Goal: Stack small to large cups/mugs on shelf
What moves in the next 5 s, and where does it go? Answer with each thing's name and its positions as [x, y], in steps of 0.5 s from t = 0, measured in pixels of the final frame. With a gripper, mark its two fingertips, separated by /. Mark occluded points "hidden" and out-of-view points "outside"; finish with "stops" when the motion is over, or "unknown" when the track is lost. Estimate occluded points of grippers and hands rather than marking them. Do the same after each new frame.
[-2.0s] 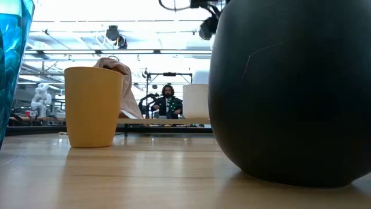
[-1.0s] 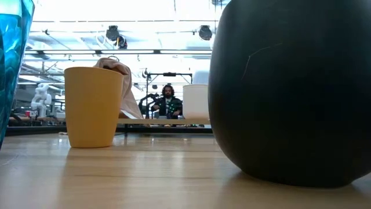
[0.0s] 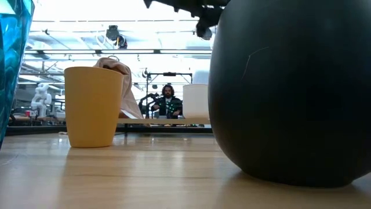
beige cup: hidden hidden hidden hidden hidden hidden hidden hidden [206, 18] [165, 25] [159, 54]
robot's left gripper: [240, 16]/[242, 3] [241, 55]/[244, 45] [240, 78]/[246, 72] [241, 81]/[247, 76] [243, 92]/[249, 87] [243, 92]/[249, 87] [243, 92]/[246, 89] [241, 86]/[241, 86] [205, 1]/[205, 1] [163, 14]/[163, 14] [159, 44]/[159, 44]

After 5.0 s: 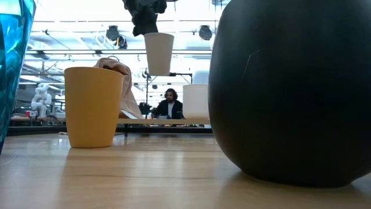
beige cup: [159, 54] [156, 76] [156, 88] [156, 96] [158, 97] stops
robot's left gripper: [159, 44]/[159, 44] [155, 66]/[155, 66] [158, 80]/[158, 80] [157, 84]/[157, 84] [158, 84]/[158, 84] [157, 85]/[158, 84] [162, 75]/[163, 70] outside outside outside [89, 22]/[82, 11]
robot's right gripper: [284, 4]/[282, 6] [284, 4]/[282, 6] [284, 4]/[282, 6] [284, 4]/[282, 6] [284, 3]/[281, 5] [283, 4]/[281, 5] [283, 4]/[281, 5] [283, 2]/[281, 4] outside outside/[276, 1] outside/[271, 1]

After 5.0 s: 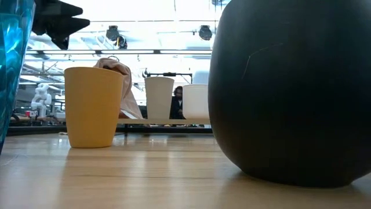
yellow cup: [93, 107] [93, 107] [93, 107] [93, 107] [93, 107] [93, 107] [93, 107] [93, 107] [93, 107] [90, 105] [87, 101]
robot's left gripper: [89, 22]/[82, 11] [86, 18]/[76, 6] [85, 17]/[74, 6] [82, 27]/[71, 17] [82, 28]/[71, 17] [83, 24]/[71, 12] [86, 25]/[76, 14] [110, 21]/[102, 10] [115, 47]/[109, 38] [105, 85]/[100, 78] [102, 101]/[96, 94]
robot's right gripper: outside/[271, 1] [235, 5]/[235, 7] [169, 2]/[169, 6] [130, 34]/[133, 41] [112, 19]/[114, 30] [136, 16]/[137, 19] outside/[238, 11] [270, 3]/[262, 15] [268, 5]/[261, 17] [268, 8]/[261, 19] [268, 9]/[261, 19]

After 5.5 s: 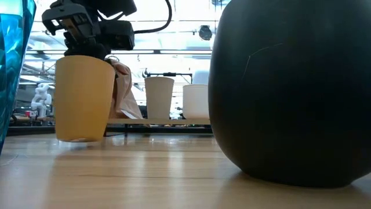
yellow cup: [83, 98] [111, 70] [155, 18] [184, 0] [192, 0] [191, 0] [187, 1] stops
robot's left gripper: [99, 96]/[98, 96] [127, 75]/[127, 75] [163, 1]/[163, 1] [190, 2]/[190, 2] outside outside outside outside outside [192, 1]/outside outside
robot's right gripper: [269, 9]/[261, 19] [269, 9]/[261, 19] [268, 9]/[261, 18] [269, 13]/[261, 22] [260, 15]/[258, 22] [223, 13]/[223, 24] [200, 9]/[198, 23] [187, 14]/[185, 29] [187, 14]/[184, 27] stops

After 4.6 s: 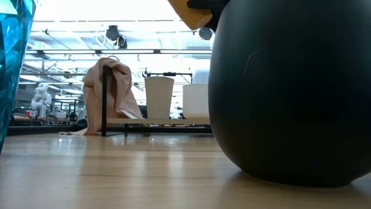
yellow cup: [186, 0] [186, 1] [197, 2] [214, 9] [223, 32] [222, 40] [223, 47] [224, 51] stops
robot's left gripper: [192, 0]/outside outside outside [153, 17]/[150, 11] [163, 37]/[162, 34] [169, 41]/[169, 41] [171, 37]/[172, 37] [178, 28]/[178, 26] [193, 36]/[193, 34] [203, 41]/[202, 40] [207, 45]/[205, 44]
robot's right gripper: [186, 12]/[184, 25] [185, 13]/[184, 26] [187, 27]/[190, 36] [209, 17]/[209, 27] [219, 33]/[221, 41] [208, 40]/[209, 48] [213, 52]/[215, 59] [214, 59]/[216, 67] [212, 59]/[214, 66] stops

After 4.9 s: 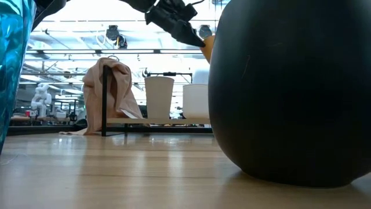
yellow cup: [224, 53] [222, 53] [221, 52] [222, 49] [221, 48] [215, 53] [217, 58] [214, 74] [212, 87] [212, 95] hidden
robot's left gripper: [207, 45]/[205, 45] [206, 45]/[206, 45] [208, 44]/[208, 44] [208, 43]/[208, 43] [207, 43]/[207, 43] [202, 46]/[202, 46] [206, 52]/[206, 52] [204, 65]/[204, 65] [202, 82]/[202, 82] [203, 87]/[203, 87] [203, 94]/[203, 94]
robot's right gripper: [213, 62]/[215, 69] [212, 59]/[213, 68] [213, 53]/[215, 64] [215, 50]/[217, 61] [219, 49]/[222, 57] [235, 34]/[238, 42] [247, 20]/[252, 29] [242, 26]/[246, 35] [237, 37]/[240, 45] [233, 45]/[237, 53] [233, 46]/[237, 53]

